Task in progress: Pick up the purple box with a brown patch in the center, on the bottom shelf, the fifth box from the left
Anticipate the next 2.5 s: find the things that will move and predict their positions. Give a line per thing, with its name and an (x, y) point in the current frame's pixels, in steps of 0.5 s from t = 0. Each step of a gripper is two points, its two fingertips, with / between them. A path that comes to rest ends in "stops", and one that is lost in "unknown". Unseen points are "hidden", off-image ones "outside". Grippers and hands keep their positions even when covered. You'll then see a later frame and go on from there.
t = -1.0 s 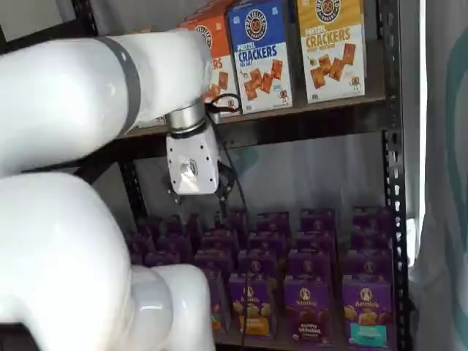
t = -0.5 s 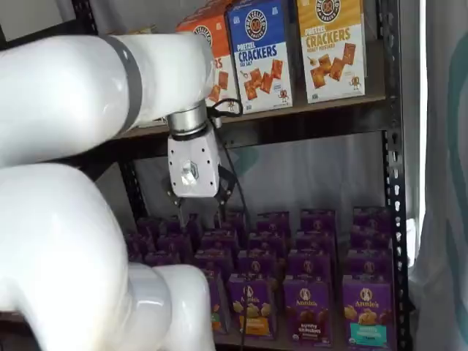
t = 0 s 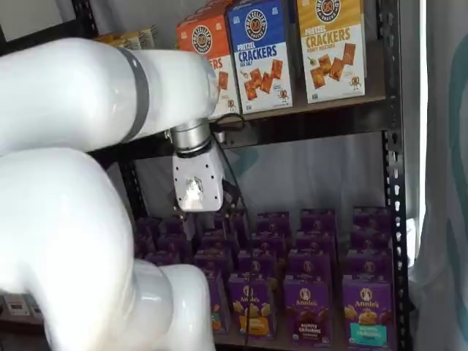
gripper: (193, 233)/(229, 232) (198, 248)/(232, 248) (208, 266)/(241, 266) (222, 292)/(253, 293) (235, 303)/(265, 305) (244, 301)/(274, 302)

